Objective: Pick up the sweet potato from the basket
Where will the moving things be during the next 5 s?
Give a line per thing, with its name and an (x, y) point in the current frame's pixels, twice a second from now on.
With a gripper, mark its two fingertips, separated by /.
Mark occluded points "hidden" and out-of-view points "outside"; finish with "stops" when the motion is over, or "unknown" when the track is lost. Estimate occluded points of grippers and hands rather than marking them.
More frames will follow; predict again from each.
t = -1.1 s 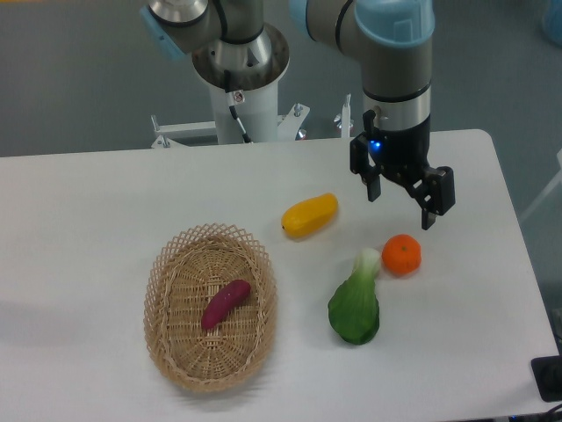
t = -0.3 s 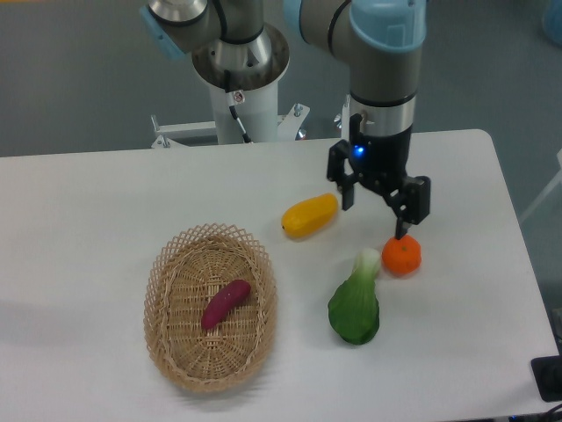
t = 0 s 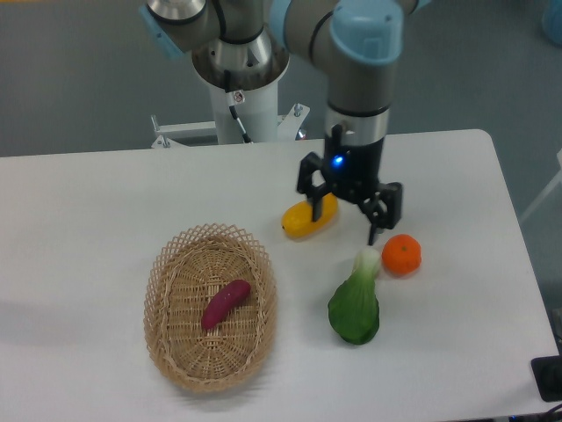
purple sweet potato: (225, 303) (225, 303) (225, 303) (225, 303) (225, 303) (221, 305) (237, 304) (283, 291) (362, 261) (412, 237) (419, 234)
gripper: (373, 239)/(320, 219) (293, 263)/(244, 241) (260, 284)/(219, 259) (249, 300)/(209, 275) (244, 306)/(206, 281) (234, 303)/(216, 292) (233, 304)/(221, 297) (289, 285)/(276, 277) (379, 254)/(364, 245) (429, 233)/(414, 224) (430, 232)/(416, 223)

